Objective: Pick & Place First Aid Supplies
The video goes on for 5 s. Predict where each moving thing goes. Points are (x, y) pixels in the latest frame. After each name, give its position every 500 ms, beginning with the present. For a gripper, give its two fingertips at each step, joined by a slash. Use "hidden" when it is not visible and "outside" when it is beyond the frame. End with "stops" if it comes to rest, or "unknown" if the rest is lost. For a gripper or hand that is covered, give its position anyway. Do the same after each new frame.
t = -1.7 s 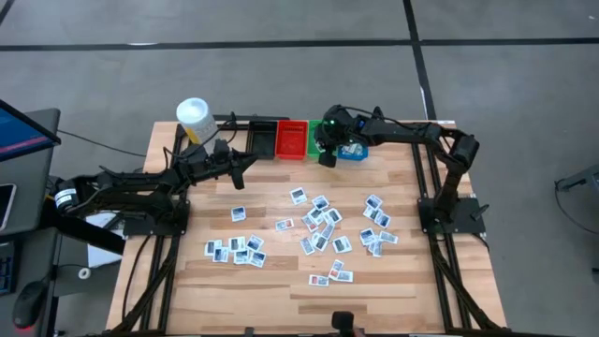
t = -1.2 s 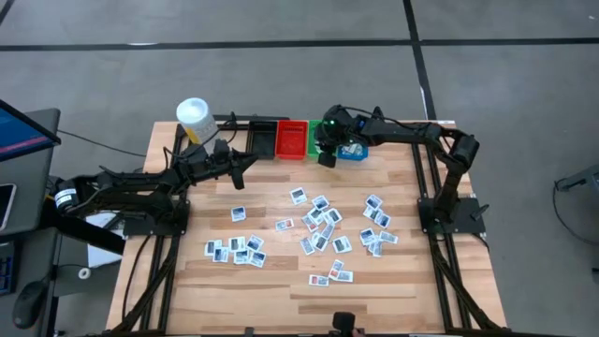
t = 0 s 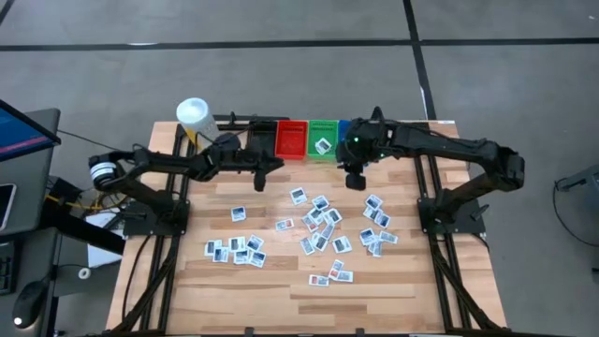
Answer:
white and blue wipe packet: (237, 244) (237, 244) (237, 244) (237, 244) (237, 244) (237, 244) (237, 244) (239, 243) (245, 233) (247, 223) (256, 181)
robot's left gripper: (284, 163)/(285, 165) (290, 183)/(290, 186) (290, 186)/(290, 191) (262, 199)/(262, 204) (234, 228)/(234, 233) (224, 234)/(225, 239) (233, 237)/(233, 242) (234, 235)/(234, 240) (238, 229)/(238, 229) (243, 219)/(243, 219) (251, 181)/(251, 182)
robot's right gripper: (338, 167)/(338, 163) (337, 179)/(337, 175) (337, 183)/(337, 179) (337, 184)/(337, 179) (330, 186)/(330, 182) (329, 195)/(329, 190) (330, 195)/(330, 190) (330, 191)/(330, 187) (328, 191)/(328, 186) (320, 184)/(319, 180) (297, 162)/(298, 157)

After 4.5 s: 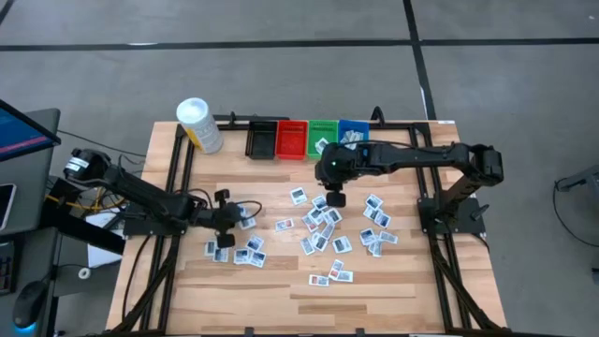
white and blue wipe packet: (247, 223) (256, 181) (266, 148) (278, 143) (285, 143) (286, 143) (287, 144) (287, 144) (295, 142) (313, 138) (324, 139)
robot's left gripper: (243, 219)/(243, 219) (251, 181)/(251, 182) (260, 147)/(260, 147) (278, 144)/(278, 144) (282, 144)/(282, 144) (282, 144)/(282, 144) (283, 146)/(283, 146) (283, 146)/(283, 146) (277, 139)/(280, 144) (256, 139)/(260, 143) (254, 141)/(257, 146)
robot's right gripper: (320, 184)/(319, 180) (297, 162)/(298, 157) (290, 151)/(291, 147) (287, 150)/(290, 144) (292, 146)/(296, 138) (291, 143)/(294, 137) (290, 144)/(292, 138) (291, 144)/(291, 144) (293, 141)/(293, 141) (322, 131)/(322, 131) (323, 140)/(323, 140)

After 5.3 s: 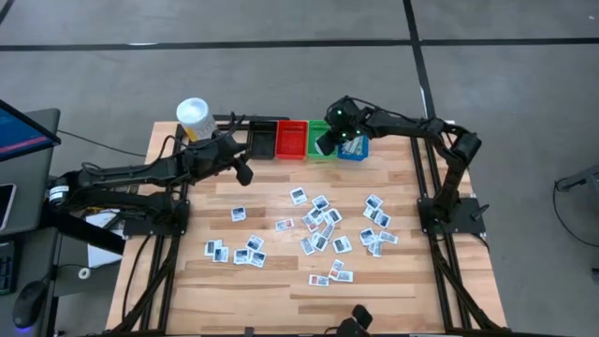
white and blue wipe packet: (213, 248) (213, 248) (213, 248) (213, 248) hidden hidden hidden hidden (234, 221) (240, 203) (251, 174)
white and blue wipe packet: (221, 255) (221, 255) (221, 255) (221, 255) (221, 255) (221, 255) (221, 252) (222, 247) (233, 236) (239, 230) (240, 230)
robot's left gripper: (252, 145)/(256, 150) (242, 162)/(245, 167) (226, 215)/(227, 220) (218, 233)/(220, 237) (202, 240)/(205, 244) (205, 239)/(208, 243) (206, 240)/(209, 244) (209, 239)/(209, 239) (224, 222)/(224, 222) (237, 203)/(237, 203) (251, 171)/(251, 171)
robot's right gripper: (321, 140)/(322, 139) (322, 145)/(327, 139) (319, 146)/(322, 140) (317, 150)/(320, 144) (318, 151)/(321, 145) (318, 151)/(321, 145) (318, 151)/(320, 144) (315, 149)/(318, 143) (313, 155)/(315, 148) (311, 157)/(314, 151) (300, 159)/(302, 152)

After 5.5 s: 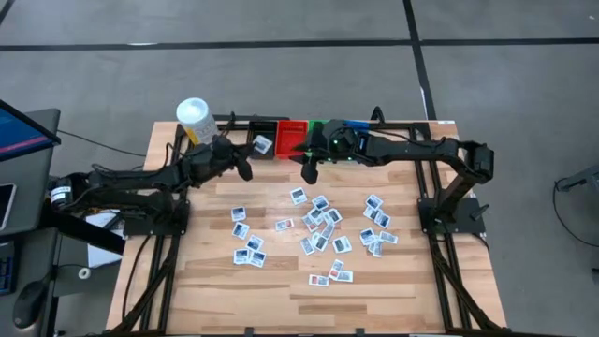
white and blue wipe packet: (262, 144) (282, 135) (290, 132) (290, 133) (290, 134) (290, 134) (290, 135) (293, 135) (305, 139) (317, 142) (318, 143)
robot's left gripper: (255, 144)/(255, 144) (276, 133)/(276, 133) (282, 134)/(282, 134) (282, 134)/(282, 134) (282, 134)/(282, 134) (282, 134)/(282, 134) (282, 134)/(282, 134) (281, 138)/(284, 141) stops
robot's right gripper: (289, 157)/(291, 150) (281, 145)/(283, 138) (281, 144)/(283, 137) (285, 137)/(288, 128) (295, 139)/(298, 131) (294, 142)/(295, 135) (294, 138)/(294, 137) (296, 134)/(296, 134) (318, 131)/(318, 131) (320, 143)/(320, 143) (322, 144)/(323, 142)

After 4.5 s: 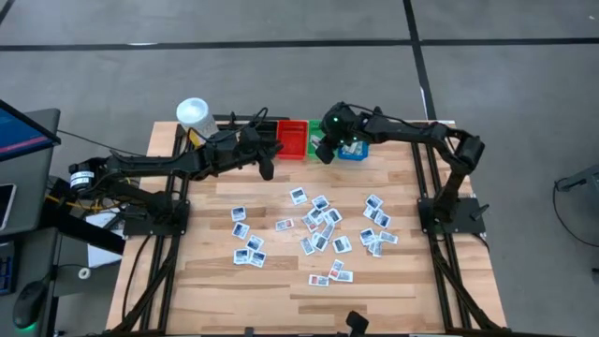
robot's left gripper: (280, 141)/(283, 145) (280, 141)/(283, 145) (274, 152)/(277, 155) (266, 156)/(269, 159) (266, 156)/(270, 159) (269, 150)/(272, 154) stops
robot's right gripper: (320, 143)/(320, 143) (322, 144)/(323, 142) (325, 141)/(327, 138) (347, 157)/(348, 153) (367, 174)/(368, 171) (364, 199)/(365, 196) (362, 203)/(364, 199) (365, 215)/(367, 212) (366, 218)/(367, 214) (357, 217)/(357, 217) (341, 208)/(341, 208)

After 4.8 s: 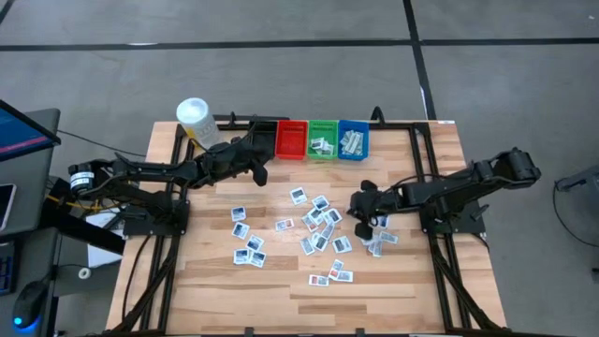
white and blue wipe packet: hidden (343, 195) (341, 186) (339, 178) (337, 167) (335, 148) (333, 128) (330, 120) (324, 130) (318, 139) (318, 143)
robot's left gripper: (270, 151)/(273, 154) (270, 151)/(273, 155) (271, 152)/(273, 155) (271, 152)/(274, 155) (271, 151)/(274, 154) (266, 141)/(269, 144) (255, 126)/(258, 129) (250, 121)/(253, 124) (253, 130)/(257, 133) (256, 136)/(259, 139) (263, 150)/(266, 153)
robot's right gripper: (347, 213)/(348, 213) (337, 200)/(337, 200) (333, 197)/(333, 197) (333, 190)/(333, 190) (329, 170)/(329, 170) (313, 158)/(313, 158) (318, 126)/(318, 126) (320, 125)/(320, 125) (309, 130)/(310, 130) (312, 137)/(316, 133) (313, 160)/(315, 154)

